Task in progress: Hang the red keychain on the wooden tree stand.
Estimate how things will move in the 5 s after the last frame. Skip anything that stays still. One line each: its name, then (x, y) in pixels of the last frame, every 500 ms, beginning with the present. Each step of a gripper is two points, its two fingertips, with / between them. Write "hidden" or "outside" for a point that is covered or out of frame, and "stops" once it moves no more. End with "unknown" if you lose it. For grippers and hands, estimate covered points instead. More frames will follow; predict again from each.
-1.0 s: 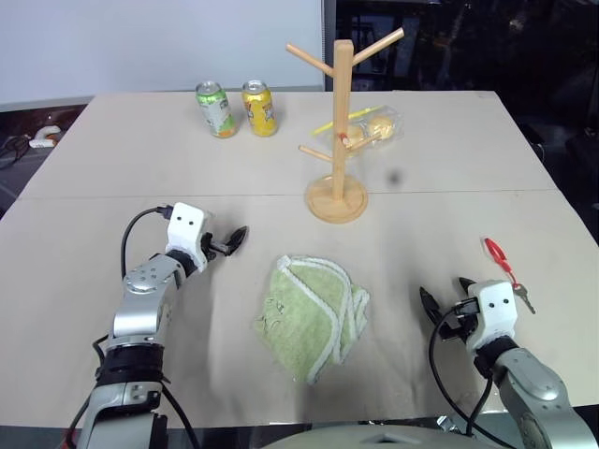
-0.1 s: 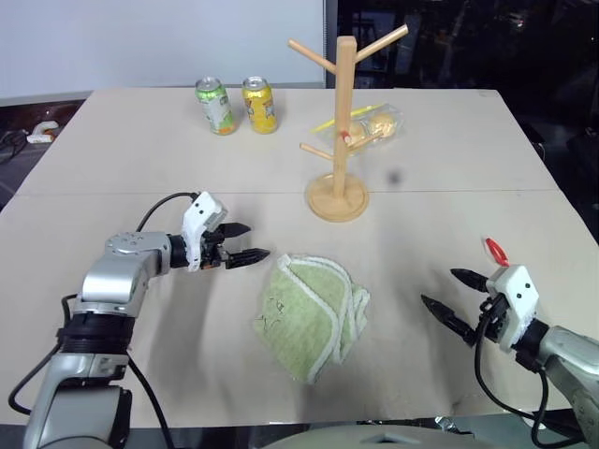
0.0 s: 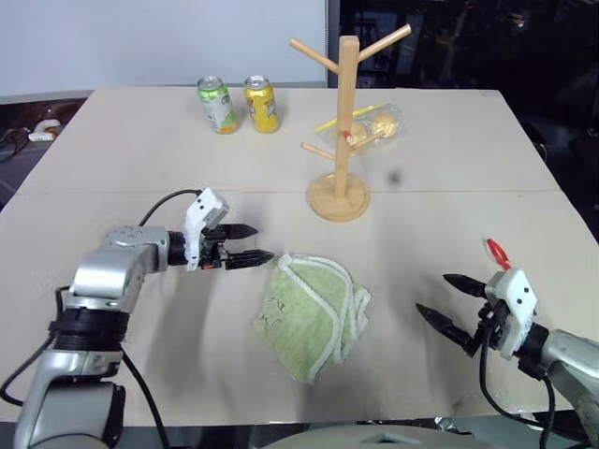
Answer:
green towel: (314, 314) (315, 312) (326, 312) (291, 259) (195, 193) (150, 193) stops
left gripper: (258, 231)/(275, 254) (294, 275)/(293, 316) (303, 283)/(305, 304) (265, 246)/(273, 256) (180, 198)/(185, 198) (138, 197)/(150, 198) (168, 188)/(203, 197) (332, 200)/(341, 237) (345, 211)/(351, 251) (358, 223)/(360, 265) (359, 222)/(361, 264)
right gripper: (443, 276)/(416, 303) (429, 290)/(405, 326) (427, 290)/(402, 328) (407, 251)/(387, 301) (393, 247)/(376, 297) (405, 250)/(382, 291) (461, 264)/(425, 289) (544, 287)/(495, 303) (535, 277)/(496, 289) (527, 268)/(497, 274) (513, 262)/(500, 266)

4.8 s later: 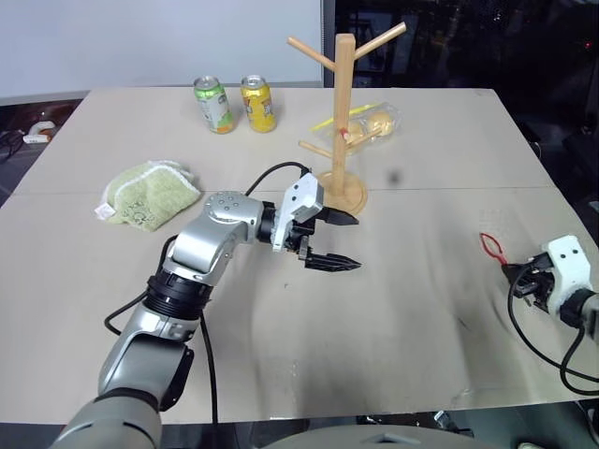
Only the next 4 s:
red keychain with key: (505, 265) (501, 263) (496, 260) (493, 258) (464, 248) (409, 221) (371, 165) (360, 150) (357, 152)
left gripper: (359, 223)/(361, 265) (357, 220)/(361, 262) (357, 218)/(361, 261) (357, 219)/(361, 261) (339, 211)/(346, 251) (307, 195)/(320, 229) (279, 164)/(298, 187) (278, 153)/(299, 175) (285, 156)/(307, 177)
right gripper: (507, 265)/(502, 267) (521, 258)/(496, 266) (515, 253)/(487, 262) (496, 251)/(481, 258) (462, 242)/(454, 247) (413, 216)/(406, 222) (377, 160)/(370, 167) (367, 146)/(361, 153) (365, 149)/(359, 156)

